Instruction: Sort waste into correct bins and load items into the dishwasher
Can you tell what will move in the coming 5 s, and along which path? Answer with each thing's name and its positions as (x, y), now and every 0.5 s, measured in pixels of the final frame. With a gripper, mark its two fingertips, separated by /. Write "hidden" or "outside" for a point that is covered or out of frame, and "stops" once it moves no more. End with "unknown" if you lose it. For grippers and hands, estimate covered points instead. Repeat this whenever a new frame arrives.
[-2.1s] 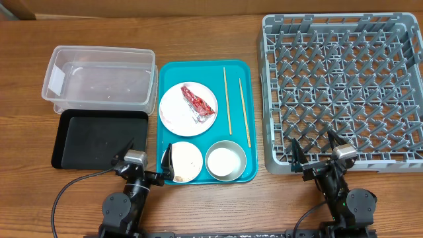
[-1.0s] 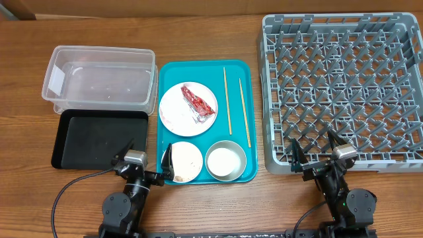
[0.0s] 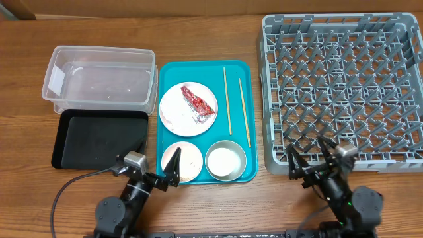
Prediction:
white cup: (223, 162) (223, 162) (223, 162) (226, 155) (230, 142) (235, 130) (239, 123) (240, 119) (266, 122) (308, 138) (312, 150)
robot's left gripper: (146, 137)/(178, 148) (157, 128)/(189, 135) (204, 144)/(225, 150) (217, 156)/(217, 156) (202, 150)/(217, 154) (212, 151)/(212, 151) (221, 116)/(221, 116) (225, 118)/(225, 118) (214, 126)/(223, 127) (203, 125)/(217, 126) (197, 129)/(212, 130)
robot's right gripper: (289, 146)/(319, 136) (296, 133)/(328, 133) (286, 126)/(315, 129) (286, 127)/(315, 131) (286, 128)/(315, 131) (286, 127)/(315, 131) (269, 128)/(288, 117) (241, 137)/(248, 120) (270, 120)/(283, 116) (311, 145)/(332, 154) (302, 136)/(334, 149)

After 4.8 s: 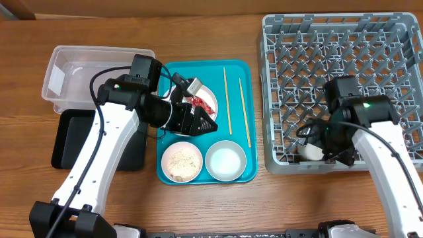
pink bowl: (182, 162) (182, 162) (181, 161) (180, 156) (176, 145) (148, 131) (126, 122) (118, 117) (118, 116) (133, 126) (158, 141)
rice: (182, 165) (182, 165) (182, 164) (180, 159) (176, 148) (146, 136) (122, 140) (112, 148) (110, 149) (108, 145) (107, 143)
robot's left gripper: (201, 127)/(216, 128) (189, 140)/(208, 140) (190, 149)/(204, 144) (197, 154)/(197, 153) (201, 138)/(201, 138) (169, 123)/(169, 123) (129, 120)/(129, 120) (111, 112)/(111, 112) (111, 112)/(111, 112) (130, 122)/(130, 122) (180, 142)/(180, 142)
robot's right gripper: (304, 143)/(335, 155) (303, 104)/(335, 118) (301, 117)/(334, 128) (300, 117)/(333, 128) (299, 117)/(332, 128) stops

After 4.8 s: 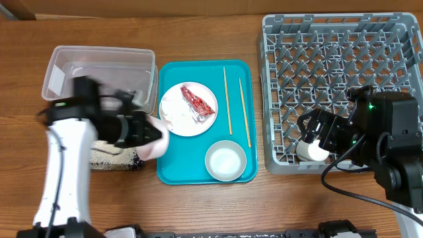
pink bowl: (152, 138) (171, 146) (184, 152) stops
crumpled white napkin: (177, 111) hidden hidden hidden (163, 76) (130, 82) (110, 85) (107, 86) (109, 89) (108, 89) hidden
red foil wrapper: (198, 104) (198, 104) (198, 104) (198, 105) (202, 104) (204, 103) (204, 104) (203, 106) (180, 105) (127, 87) (134, 86)
robot's left gripper: (159, 134)/(159, 134) (193, 154)/(202, 154) (168, 107)/(193, 104) (177, 119)/(180, 119) (153, 77)/(153, 77) (105, 72)/(105, 72) (139, 73)/(159, 70) (198, 111)/(213, 110) (197, 103)/(197, 103) (108, 82)/(135, 70) (129, 80)/(166, 81)

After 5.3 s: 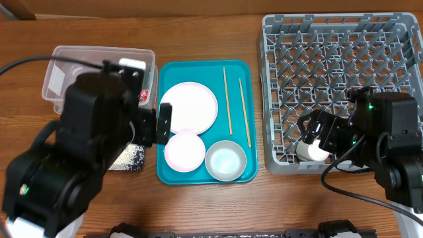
grey bowl: (225, 161) (225, 161) (225, 161) (225, 161) (225, 161) (225, 161) (225, 161) (225, 161) (225, 161) (260, 130) (297, 96)
robot's left gripper: (121, 97)/(168, 106) (119, 104)/(167, 113) (105, 110)/(151, 116) (118, 134)/(157, 140) (132, 138)/(167, 144) stops
robot's right gripper: (299, 122)/(333, 132) (299, 122)/(333, 132) (299, 122)/(333, 132) (299, 122)/(333, 132) (299, 122)/(333, 132) (299, 122)/(333, 132) (298, 113)/(331, 123) (254, 146)/(280, 143) (228, 153)/(249, 147) (241, 158)/(242, 157) (276, 114)/(277, 114)

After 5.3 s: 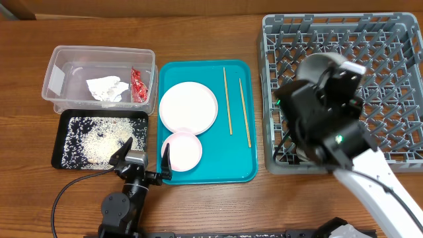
pink bowl: (182, 151) (182, 151) (182, 151) (182, 151) (182, 151) (182, 151) (182, 151) (182, 151) (188, 151) (198, 150) (208, 149)
grey bowl: (321, 74) (368, 80) (356, 88) (343, 93) (344, 86) (346, 81) (346, 83) (330, 93) (320, 99) (318, 100) (317, 101)
robot's right gripper: (352, 89)/(352, 89) (377, 96)/(377, 96) (362, 103)/(362, 103) (352, 104)/(353, 104) (356, 89)/(356, 89) (356, 96)/(356, 96) (359, 97)/(359, 97) (333, 108)/(349, 111) (240, 103)/(259, 104) (196, 151)/(208, 148) (230, 145)/(230, 145)

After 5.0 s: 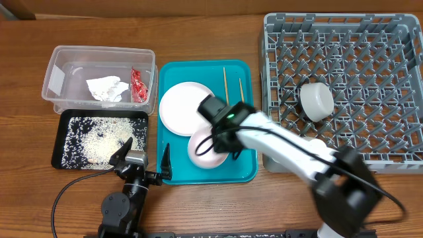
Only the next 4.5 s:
pink bowl: (208, 149) (333, 87) (392, 77) (395, 88) (379, 86) (398, 90) (377, 90) (358, 98) (355, 100) (353, 101)
robot's right gripper: (230, 145)/(230, 145) (357, 79)/(358, 79) (406, 97)/(406, 97) (403, 102)/(403, 103) (388, 97)/(388, 97) (408, 103)/(408, 103) (375, 99)/(387, 101) (326, 87)/(344, 91) (210, 104)/(226, 103) (211, 122)/(220, 124)

